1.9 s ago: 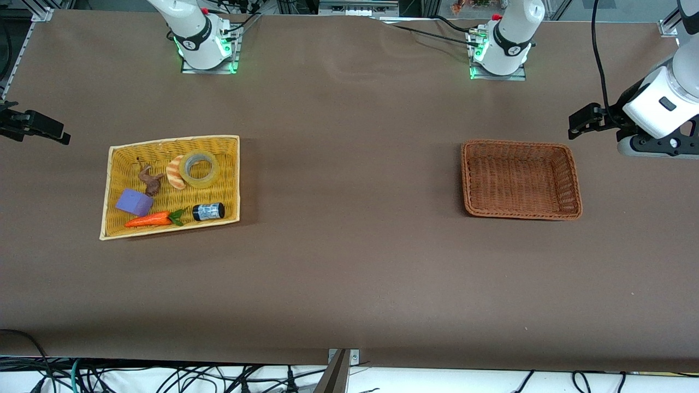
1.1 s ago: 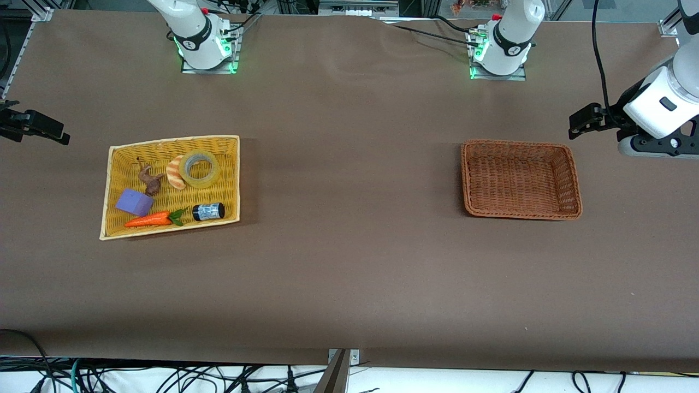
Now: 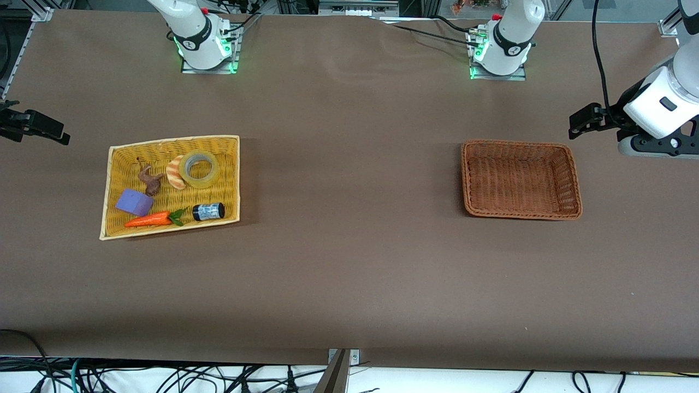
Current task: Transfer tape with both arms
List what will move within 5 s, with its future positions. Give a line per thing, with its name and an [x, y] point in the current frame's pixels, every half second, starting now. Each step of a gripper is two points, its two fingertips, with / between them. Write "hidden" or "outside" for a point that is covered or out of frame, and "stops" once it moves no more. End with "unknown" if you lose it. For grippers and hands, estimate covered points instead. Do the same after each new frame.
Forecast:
yellow tape roll: [199, 168] [199, 168] [199, 168] [199, 168] [199, 168] [199, 168] [199, 168] [199, 168] [200, 169] [193, 172] [215, 174]
robot's right gripper: [23, 138]/[67, 141] [23, 138]/[67, 141] [27, 139]/[69, 142] [80, 164]/[117, 164] [132, 179]/[164, 179] [163, 177]/[192, 177] [167, 173]/[195, 172] [171, 173]/[199, 169] [178, 175]/[191, 172] [175, 178]/[182, 177] [173, 179]/[181, 178]

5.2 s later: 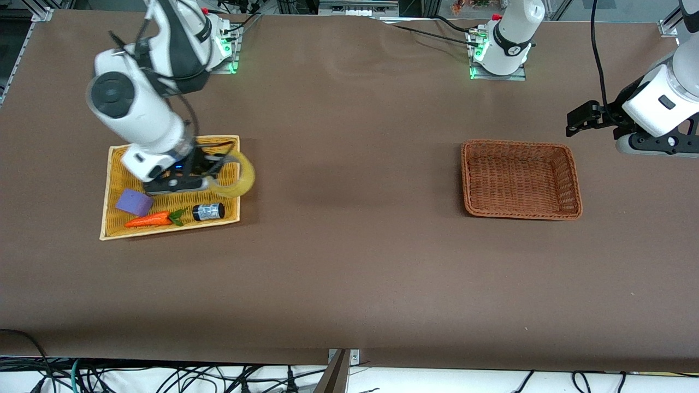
yellow tape roll: [232, 174] [304, 173] [345, 178] [360, 178] stops
robot's left gripper: [569, 131]/[612, 134] [570, 131]/[612, 134] [570, 131]/[612, 134] [569, 131]/[612, 134] [566, 130]/[608, 133] [557, 136]/[596, 139] [545, 146]/[582, 148] [483, 159]/[517, 159] [415, 165]/[444, 162] [361, 163]/[388, 158] [360, 171]/[385, 166]
robot's right gripper: [207, 177]/[215, 176] [282, 173]/[290, 173] [323, 178]/[330, 179] [342, 179]/[349, 179] [340, 180]/[351, 181] [311, 183]/[342, 184] [177, 191]/[216, 190] [85, 179]/[126, 182] [49, 164]/[89, 168] [25, 139]/[64, 145] [25, 135]/[66, 140]

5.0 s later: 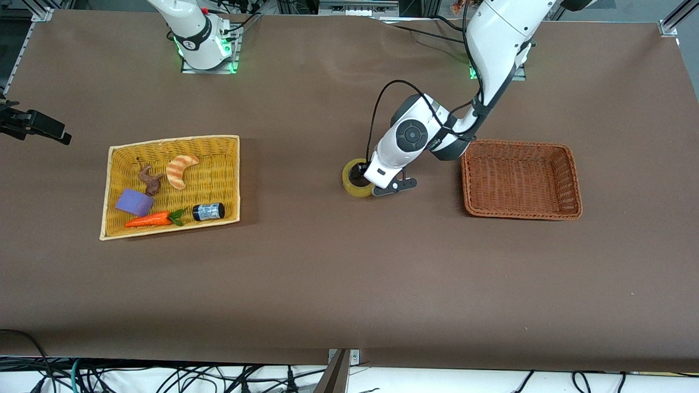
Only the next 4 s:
yellow tape roll: [360, 178] [358, 178] [394, 175] [472, 173] [495, 172] stops
robot's left gripper: [360, 172]/[386, 167] [364, 172]/[375, 170] [394, 174]/[401, 173] [500, 176]/[507, 178] [504, 176]/[510, 178] [504, 173]/[521, 179] [527, 172]/[562, 183] [565, 134]/[609, 143] [561, 137]/[604, 145]

